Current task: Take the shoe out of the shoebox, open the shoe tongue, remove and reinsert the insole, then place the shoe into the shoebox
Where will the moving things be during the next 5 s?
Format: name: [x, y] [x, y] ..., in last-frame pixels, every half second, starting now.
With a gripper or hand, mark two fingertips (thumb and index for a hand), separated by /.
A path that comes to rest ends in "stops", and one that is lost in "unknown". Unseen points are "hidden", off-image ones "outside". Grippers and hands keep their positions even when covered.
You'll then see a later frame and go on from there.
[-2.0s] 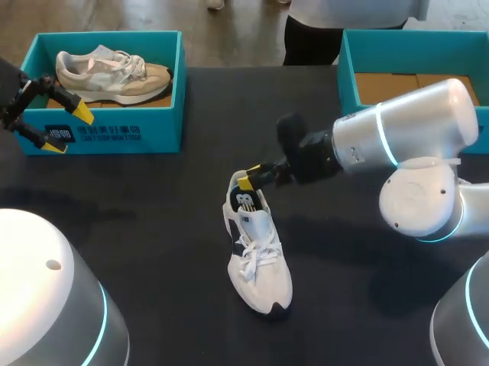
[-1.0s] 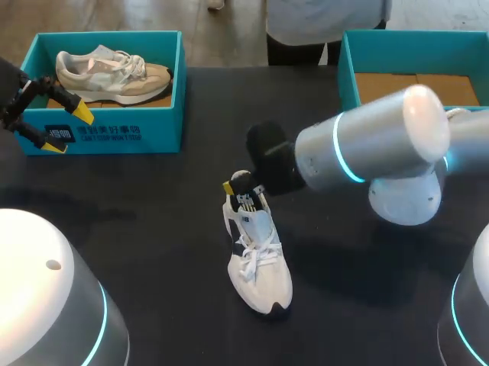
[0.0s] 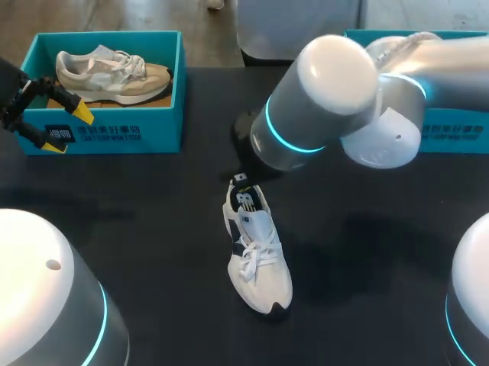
hand on the left: outside outside outside outside outside outside outside outside [102, 2]/[96, 12] [96, 4]/[90, 16] [91, 5]/[84, 17]
robot's right gripper: [239, 186]/[239, 186] [237, 186]/[237, 186] [235, 186]/[235, 186] [235, 186]/[235, 186] [241, 191]/[241, 191] [243, 195]/[243, 195] [246, 203]/[246, 203] [242, 195]/[242, 195] [244, 187]/[244, 187] [243, 187]/[243, 187] [242, 199]/[242, 199]

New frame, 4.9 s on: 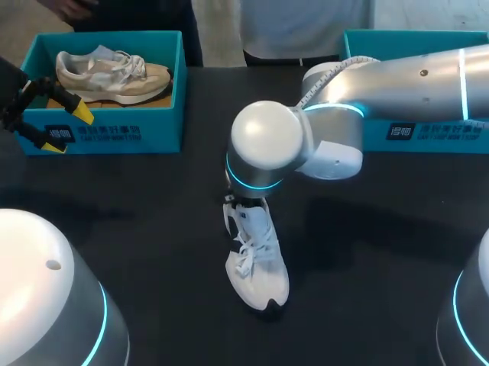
hand on the left: [97, 3]/[91, 15] [69, 13]/[58, 25] [54, 29]/[44, 43] [39, 45]/[31, 60] [32, 51]/[23, 69] [50, 24]/[36, 47] outside outside outside outside outside
hand on the right: outside [189, 6]/[194, 15] [195, 31]/[205, 44] [200, 56]/[216, 72] [203, 64]/[223, 82] [198, 17]/[215, 30] outside outside outside outside outside
robot's right gripper: [243, 199]/[243, 199] [242, 190]/[242, 190] [243, 190]/[243, 190] [243, 198]/[243, 198] [243, 193]/[243, 193] [245, 198]/[245, 198] [237, 204]/[255, 198] [233, 209]/[259, 200] [228, 215]/[267, 203] [231, 221]/[269, 210] [232, 225]/[271, 214]

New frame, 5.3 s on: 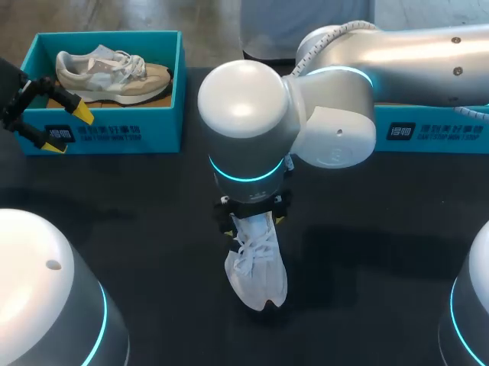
robot's right gripper: [233, 230]/[272, 219] [233, 228]/[266, 219] [237, 226]/[256, 220] [242, 221]/[259, 216] [243, 212]/[260, 207] [242, 216]/[255, 212] [245, 213]/[258, 209] [244, 205]/[257, 200] [241, 185]/[254, 174] [240, 181]/[250, 155] [244, 188]/[244, 149]

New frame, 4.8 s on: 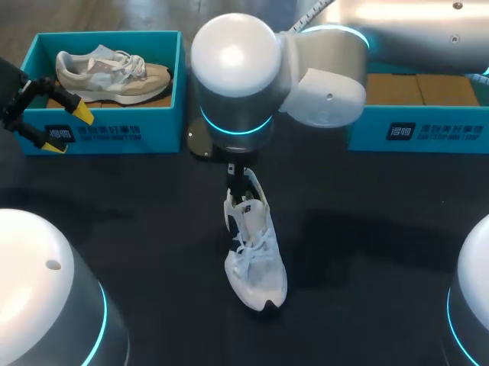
white sneaker with black trim: [254, 242] [254, 242] [254, 242] [254, 242] [254, 242] [254, 242] [259, 241] [262, 236] [280, 213] [311, 182] [325, 169]
robot's right gripper: [239, 188]/[243, 149] [249, 185]/[247, 148] [252, 182]/[249, 149] [249, 183]/[246, 157] [247, 184]/[245, 168] [248, 186]/[246, 172] [248, 184]/[247, 178] [249, 181]/[248, 175] [262, 156]/[261, 150] [294, 124]/[293, 118] [301, 118]/[300, 112]

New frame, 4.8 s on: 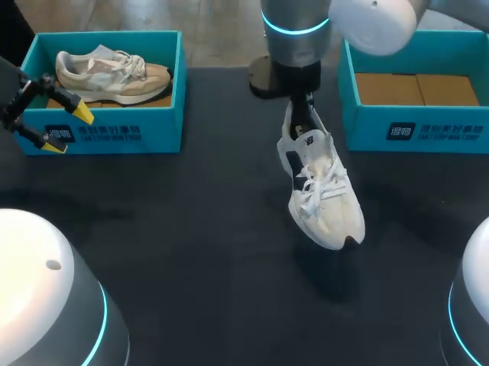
white sneaker with black trim: [319, 176] [335, 159] [363, 130] [408, 91] [444, 69] [476, 59] [487, 57] [487, 57] [482, 52] [472, 43] [463, 36]
robot's right gripper: [301, 118]/[299, 112] [303, 114]/[302, 108] [335, 76]/[334, 70] [383, 43]/[381, 37] [418, 21]/[416, 15] [453, 16]/[451, 11] [470, 17]/[468, 12] [470, 17]/[468, 12] [472, 18]/[471, 12] [486, 10]/[487, 6] outside

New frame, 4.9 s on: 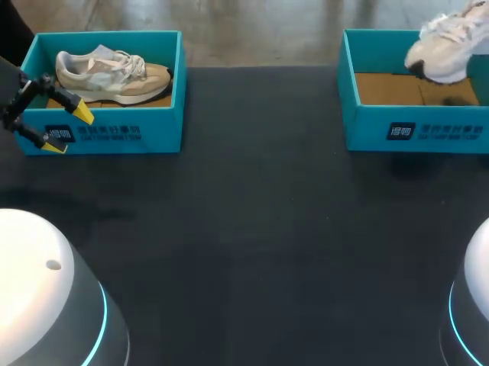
white sneaker with black trim: [465, 37] [455, 35] [446, 34] [439, 34] [437, 36] [432, 44] [426, 52] [423, 58] [421, 63] [422, 63] [426, 58]
robot's right gripper: outside outside outside outside outside outside outside [486, 48]/outside [482, 56]/[487, 56] [478, 61]/[484, 61] [484, 54]/outside

